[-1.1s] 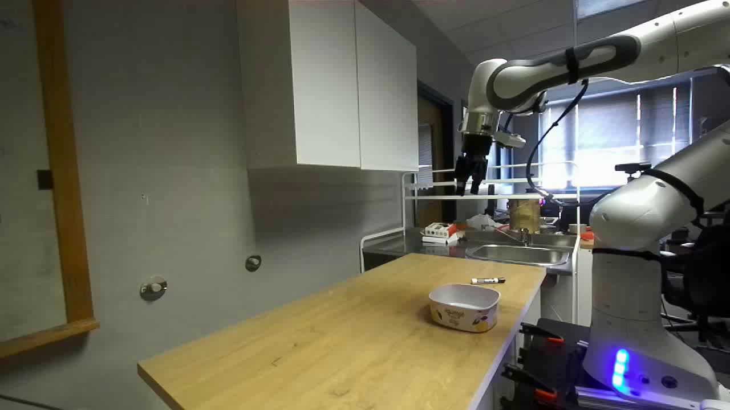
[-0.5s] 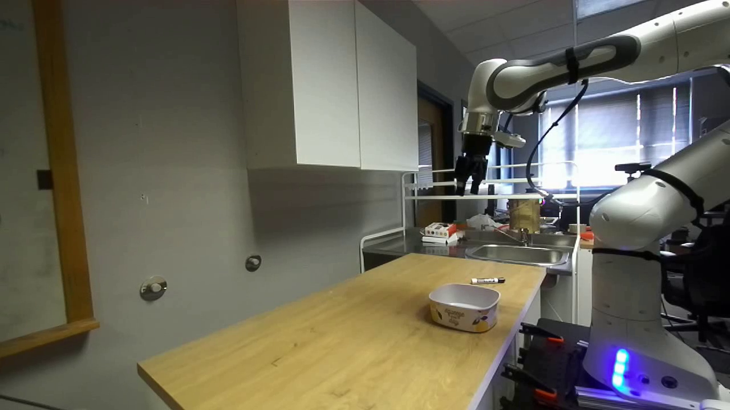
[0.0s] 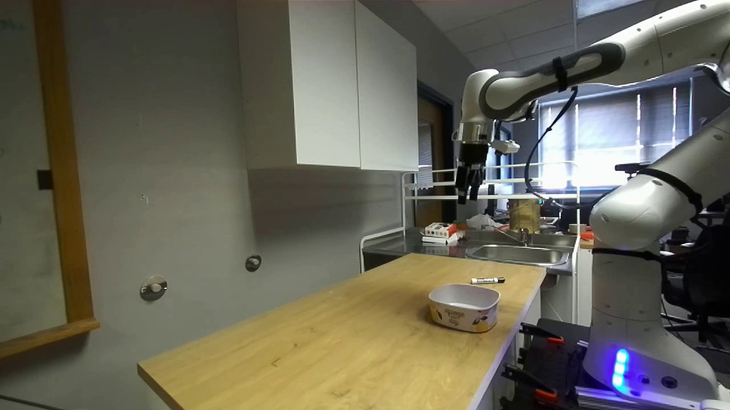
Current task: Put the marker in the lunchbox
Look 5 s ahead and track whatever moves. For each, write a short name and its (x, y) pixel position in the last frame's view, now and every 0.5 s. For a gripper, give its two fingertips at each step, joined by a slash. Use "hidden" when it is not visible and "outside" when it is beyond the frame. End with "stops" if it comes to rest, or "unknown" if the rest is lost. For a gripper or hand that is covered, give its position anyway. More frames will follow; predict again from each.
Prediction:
gripper: (472, 199)/(461, 203) (475, 220)/(469, 227) (474, 241)/(471, 248) (470, 258)/(467, 264) (473, 263)/(471, 269) (472, 261)/(473, 266) (473, 266)/(477, 271) (473, 274)/(479, 279) (475, 277)/(482, 282) stops

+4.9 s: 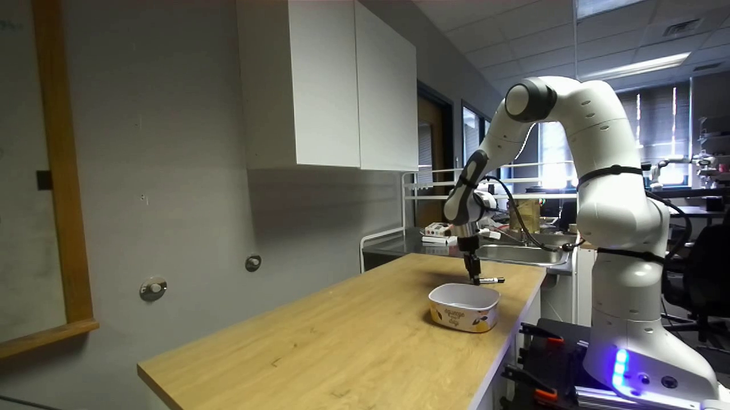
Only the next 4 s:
white marker with black cap: (488, 280) (488, 279) (481, 268) (464, 258) (447, 249) (432, 241) (449, 253) (466, 265) (478, 273)
gripper: (474, 281)/(478, 284) (474, 281)/(476, 282) (467, 267)/(468, 268) (458, 235)/(456, 236) (447, 216)/(443, 216) (427, 232)/(421, 232) (432, 246)/(426, 246) (454, 247)/(448, 248) (477, 262)/(471, 264)

